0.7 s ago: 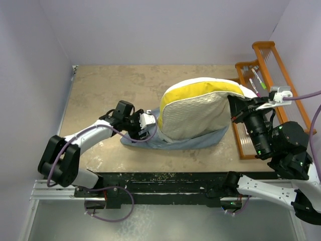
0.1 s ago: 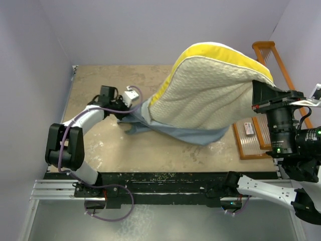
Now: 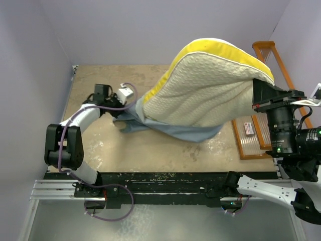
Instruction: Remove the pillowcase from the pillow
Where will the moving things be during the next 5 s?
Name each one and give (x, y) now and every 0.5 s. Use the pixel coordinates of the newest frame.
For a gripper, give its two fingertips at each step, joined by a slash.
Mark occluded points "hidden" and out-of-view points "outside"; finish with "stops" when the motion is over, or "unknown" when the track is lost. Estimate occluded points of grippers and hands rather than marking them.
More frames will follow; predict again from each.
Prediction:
white pillow with yellow band: (205, 84) (185, 78) (206, 85) (234, 95) (158, 76) (157, 45) (158, 106) (162, 118) (164, 121) stops
blue-grey pillowcase: (168, 124) (129, 115) (116, 110) (117, 106) (118, 105) (118, 105) (118, 105) (115, 104) stops
robot's left gripper: (123, 112)/(123, 112) (78, 97)/(78, 97) (71, 95)/(71, 95) (87, 86)/(87, 86) (98, 76)/(112, 82) (82, 76)/(97, 80) (83, 82)/(97, 86) (87, 97)/(102, 101) (94, 113)/(109, 116) (100, 118)/(116, 123) (101, 127)/(116, 132)
robot's right gripper: (257, 74)/(258, 74) (253, 66)/(254, 66) (259, 63)/(259, 63) (264, 56)/(264, 56) (193, 42)/(194, 42) (176, 1)/(177, 1) (161, 112)/(166, 110) (161, 148)/(178, 143) (197, 126)/(215, 132) (207, 122)/(226, 129) (217, 128)/(235, 137)

